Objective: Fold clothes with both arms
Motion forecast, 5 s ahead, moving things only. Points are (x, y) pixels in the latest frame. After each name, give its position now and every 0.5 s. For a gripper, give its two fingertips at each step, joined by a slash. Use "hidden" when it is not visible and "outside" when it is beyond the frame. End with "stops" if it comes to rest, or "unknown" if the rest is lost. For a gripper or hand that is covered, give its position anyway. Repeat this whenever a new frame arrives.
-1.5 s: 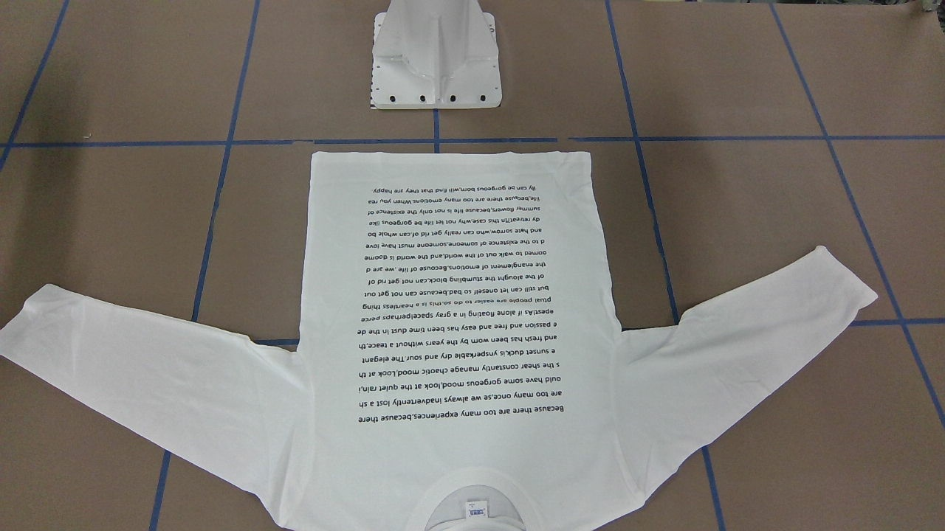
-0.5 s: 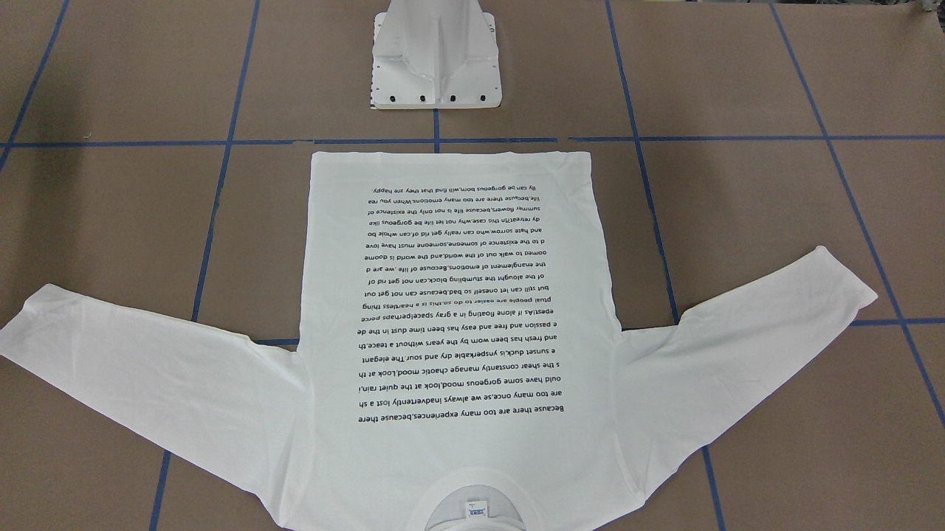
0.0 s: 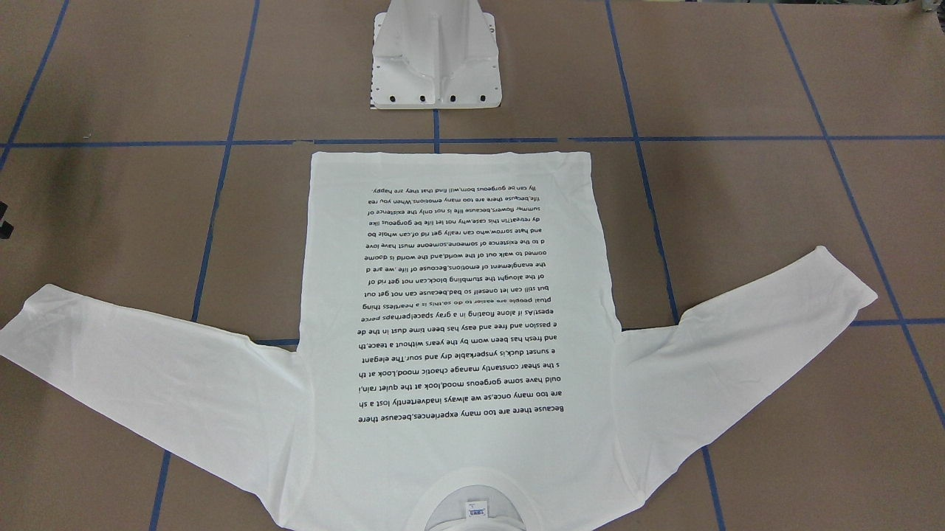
white long-sleeved printed shirt: (450, 358) (450, 358) (450, 358) (451, 358) (451, 358) (451, 358) (457, 359) (471, 359) (482, 356) (489, 354) (492, 353)
robot's right gripper: (8, 234)/outside (45, 272)/outside (53, 286)/(6, 285) (58, 294)/(12, 292) (61, 301)/(26, 299) (52, 300)/(50, 300) (104, 319)/(102, 319) (286, 339)/(284, 340) (434, 332)/(432, 332) (528, 305)/(526, 306) (557, 291)/(556, 292)

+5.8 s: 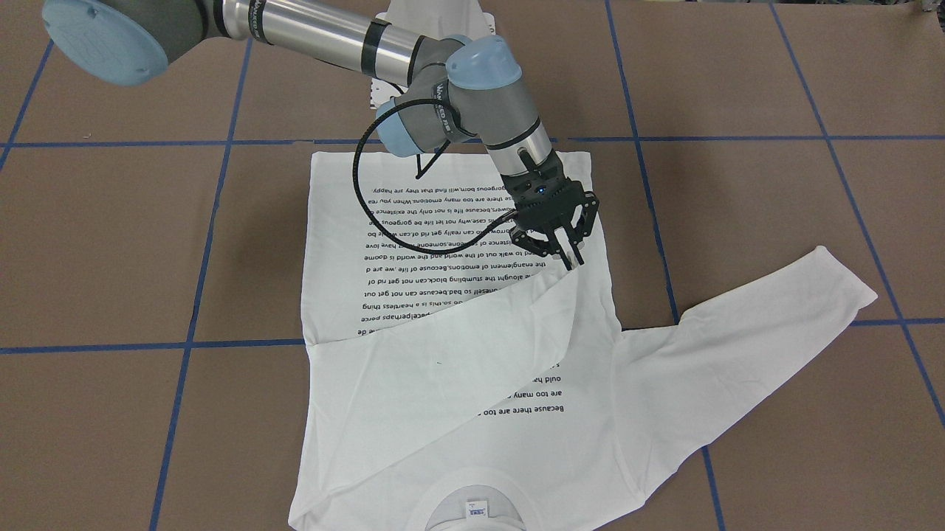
robot's left gripper: outside outside outside outside/(917, 222) (932, 265)/(877, 253) (879, 263)/(840, 256) (846, 259)/(808, 251) (837, 256)/(803, 249) (838, 256)/(807, 250) (829, 256)/(813, 253) (825, 256)/(816, 254)
robot's right gripper: (579, 262)/(571, 266) (578, 258)/(528, 274) (484, 315)/(424, 322) (277, 370)/(211, 380) (86, 360)/(15, 373) (49, 335)/outside (43, 330)/outside stops

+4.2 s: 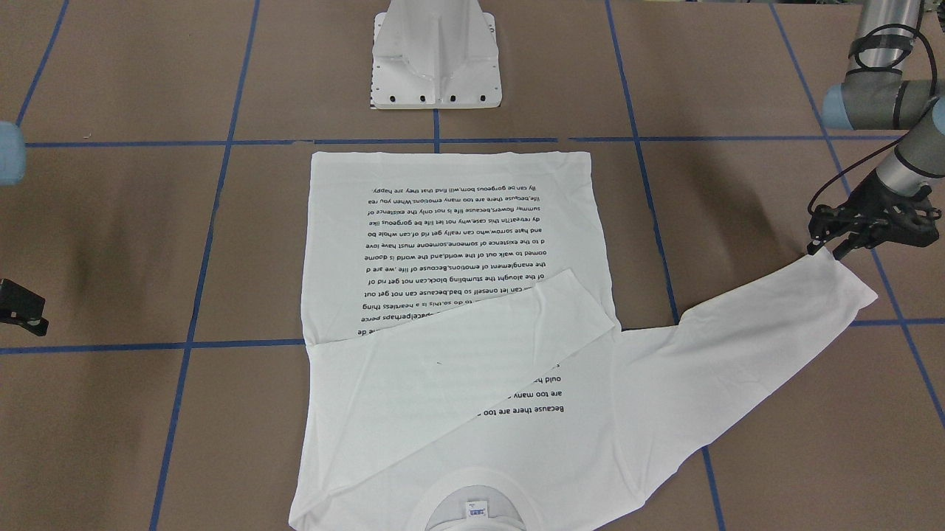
white long-sleeved printed shirt: (493, 353) (493, 353) (493, 353) (493, 353) (492, 353) (492, 354) (486, 355) (478, 354) (469, 353) (463, 351) (461, 350)
robot's left gripper: (835, 256)/(808, 251) (826, 256)/(815, 254) (823, 255)/(815, 254) (820, 255)/(811, 253) (814, 254)/(813, 254) (790, 259)/(789, 259) (736, 288)/(735, 287) (605, 288)/(604, 288) (484, 272)/(483, 272) (422, 254)/(421, 254) (395, 236)/(395, 236)

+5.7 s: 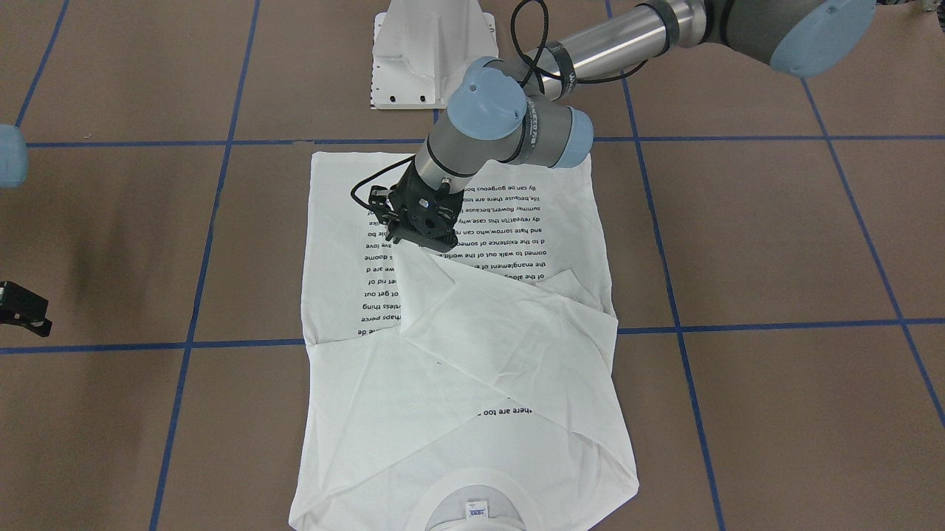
robot's left gripper: (398, 240)/(381, 234) (425, 246)/(376, 227) (506, 290)/(456, 270) (587, 297)/(534, 272) (646, 295)/(592, 264) (659, 294)/(607, 262) stops
robot's right gripper: (46, 330)/outside (81, 334)/(14, 342) (165, 337)/(100, 343) (264, 330)/(202, 333) (351, 309)/(292, 308) (421, 302)/(364, 299) (445, 303)/(392, 299) (449, 298)/(398, 293) (432, 309)/(381, 304) (412, 317)/(360, 312) (396, 321)/(344, 316)

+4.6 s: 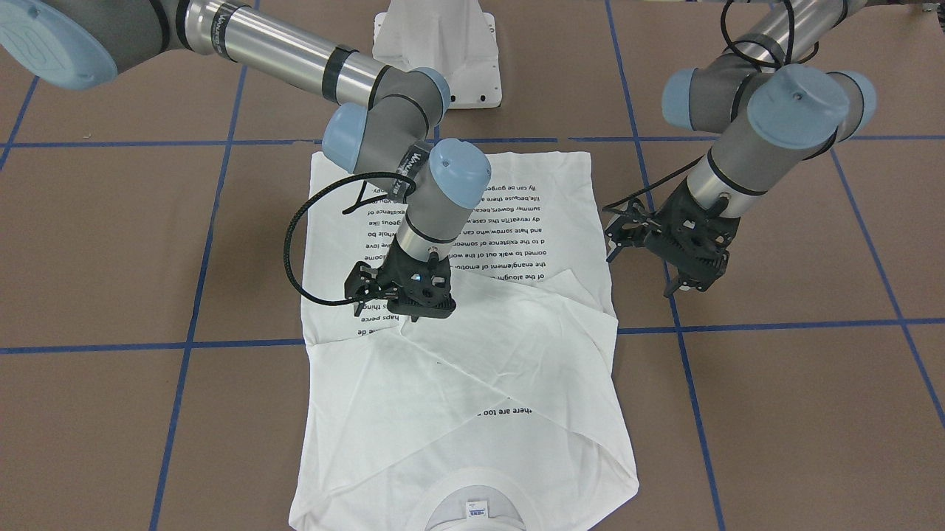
robot's left gripper: (664, 292)/(612, 260) (662, 291)/(611, 260) (663, 291)/(611, 260) (662, 290)/(610, 259) (662, 290)/(610, 259) (661, 290)/(609, 259) (662, 287)/(610, 256) (677, 248)/(624, 224) (653, 186)/(604, 172) (617, 155)/(572, 150) (604, 153)/(567, 152)
robot's right gripper: (408, 318)/(356, 313) (398, 323)/(345, 318) (410, 328)/(357, 320) (407, 325)/(355, 315) (383, 312)/(331, 302) (314, 298)/(259, 295) (322, 288)/(263, 288) (325, 246)/(267, 244) (329, 184)/(276, 179) (330, 156)/(281, 154) (326, 155)/(278, 155)

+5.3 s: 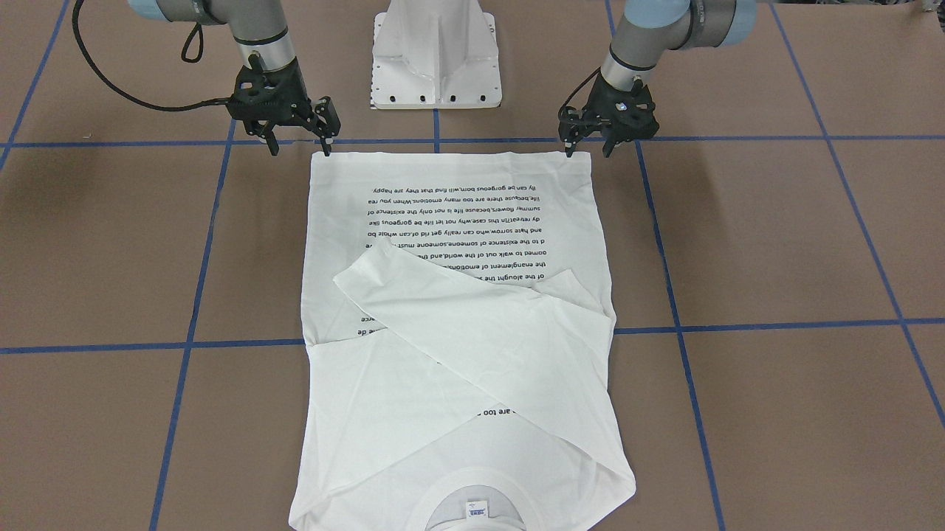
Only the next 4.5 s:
robot's left gripper: (603, 158)/(570, 158) (598, 164)/(566, 165) (593, 162)/(564, 163) (590, 160)/(562, 160) (585, 160)/(567, 161) (575, 160)/(575, 160) (571, 155)/(570, 155) (564, 146)/(564, 146) stops
robot's right gripper: (326, 155)/(278, 154) (326, 155)/(277, 155) (325, 155)/(277, 154) (326, 155)/(277, 154) (326, 154)/(278, 153) (326, 154)/(278, 153) (327, 153)/(279, 153) (335, 151)/(291, 149) (334, 155)/(300, 153) (332, 157)/(304, 155)

